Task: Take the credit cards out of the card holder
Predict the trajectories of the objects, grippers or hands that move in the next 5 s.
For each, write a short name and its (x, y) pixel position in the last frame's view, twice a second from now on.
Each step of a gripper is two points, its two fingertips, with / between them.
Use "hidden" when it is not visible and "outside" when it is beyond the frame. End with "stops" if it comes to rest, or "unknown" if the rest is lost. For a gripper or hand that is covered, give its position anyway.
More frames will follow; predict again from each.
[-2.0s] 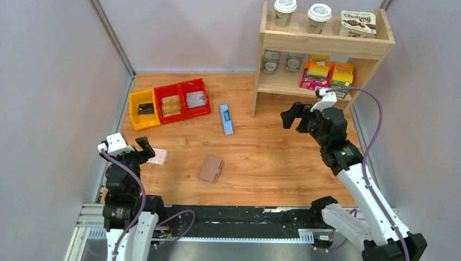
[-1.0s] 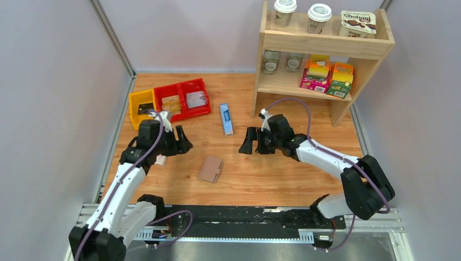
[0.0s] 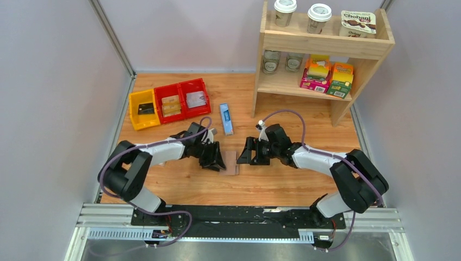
brown card holder: (228, 163) (233, 160) (237, 156) hidden hidden hidden (240, 153) (237, 153) (238, 153) (235, 155) (231, 157)
robot's left gripper: (219, 170)/(226, 169) (230, 165)/(236, 164) (229, 164)/(237, 162) (186, 136)/(205, 134) (161, 146)/(182, 143) (174, 155)/(194, 153) (190, 159)/(209, 158) (200, 156)/(218, 156) (209, 151)/(226, 151) (221, 149)/(234, 150) (223, 155)/(234, 158)
robot's right gripper: (237, 162)/(249, 163) (238, 165)/(247, 166) (242, 162)/(242, 162) (254, 140)/(254, 140) (237, 165)/(243, 158) (251, 151)/(263, 147) (247, 159)/(255, 158) (243, 155)/(256, 154) (241, 154)/(249, 155) (240, 156)/(242, 156) (239, 157)/(239, 157)

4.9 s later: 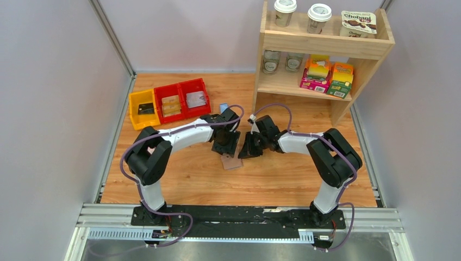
brown card holder: (231, 157) (231, 158) (232, 157) (235, 156) (238, 154) (241, 156) (233, 156) (225, 159) stops
robot's left gripper: (223, 154)/(234, 156) (223, 156)/(232, 159) (226, 156)/(226, 156) (215, 159)/(215, 159) (226, 145)/(226, 145) (236, 143)/(236, 143) (213, 153)/(213, 153) (207, 161)/(207, 161) (207, 161)/(207, 161) (197, 153)/(204, 152) (199, 153)/(204, 152)
robot's right gripper: (239, 157)/(239, 157) (238, 158)/(238, 158) (238, 158)/(238, 158) (237, 158)/(239, 158) (242, 147)/(253, 147) (246, 146)/(258, 145) (239, 153)/(249, 152) (233, 154)/(242, 154) (226, 155)/(234, 155) (210, 161)/(218, 159) (212, 165)/(216, 164)

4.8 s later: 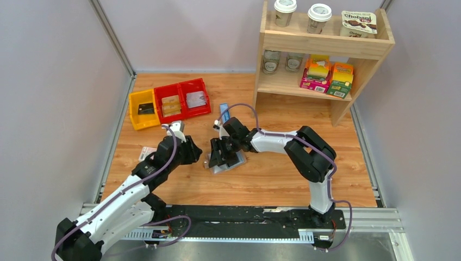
robot's left gripper: (195, 151)/(202, 150) (210, 150)/(214, 149) (219, 156)/(221, 156) (213, 159)/(217, 157) (221, 153)/(225, 151) (223, 157)/(227, 154) stops
robot's right gripper: (210, 166)/(217, 165) (216, 163)/(217, 163) (225, 157)/(227, 157) (232, 155)/(234, 155) (232, 156)/(235, 156) (233, 156)/(235, 156) (236, 157)/(240, 157) stops

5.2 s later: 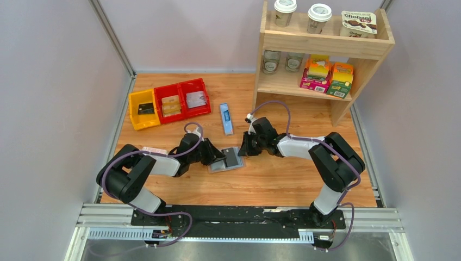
robot's left gripper: (225, 157)/(226, 156) (225, 155)/(225, 155) (222, 157)/(222, 157) (221, 158)/(221, 158) (219, 159)/(219, 159) (218, 159)/(218, 159) (219, 159)/(219, 159) (219, 159)/(219, 159) (218, 159)/(219, 158) (216, 159)/(217, 159) (214, 160)/(215, 159)
robot's right gripper: (238, 155)/(238, 155) (238, 155)/(238, 155) (238, 154)/(239, 154) (228, 151)/(229, 150) (231, 154)/(232, 154) (231, 154)/(231, 154) (227, 151)/(228, 151) (228, 155)/(229, 155) stops

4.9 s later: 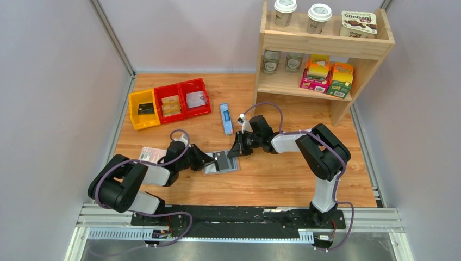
black credit card: (222, 161) (222, 161) (221, 161) (212, 160) (194, 147) (166, 122) hidden hidden hidden hidden hidden
robot's left gripper: (214, 160)/(215, 159) (214, 160)/(216, 159) (216, 159)/(216, 159) (209, 158)/(209, 158) (190, 145)/(190, 145) (161, 122)/(161, 122) (134, 111)/(134, 111) (134, 98)/(134, 98) (136, 101)/(136, 101) (141, 109)/(141, 105) (144, 103)/(144, 95)

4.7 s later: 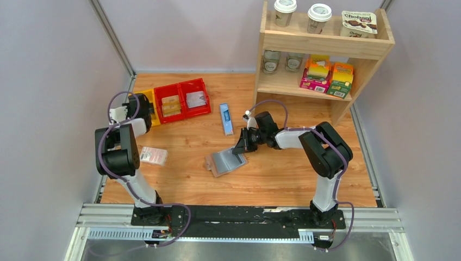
robot's left gripper: (141, 109)/(140, 102) (171, 101)/(174, 93) (221, 140)/(227, 137) (219, 162)/(221, 161) (223, 164)/(224, 164) (224, 164)/(225, 164) (218, 164)/(219, 164) (219, 165)/(220, 165) (220, 165)/(221, 165) (215, 165)/(216, 165) (199, 159)/(202, 159)
robot's right gripper: (234, 152)/(234, 152) (234, 152)/(234, 152) (234, 152)/(235, 152) (234, 153)/(236, 152) (227, 160)/(229, 160) (223, 155)/(229, 153) (233, 153)/(241, 152) (232, 157)/(239, 156) (225, 161)/(232, 159) (216, 163)/(223, 161) (214, 166)/(220, 165)

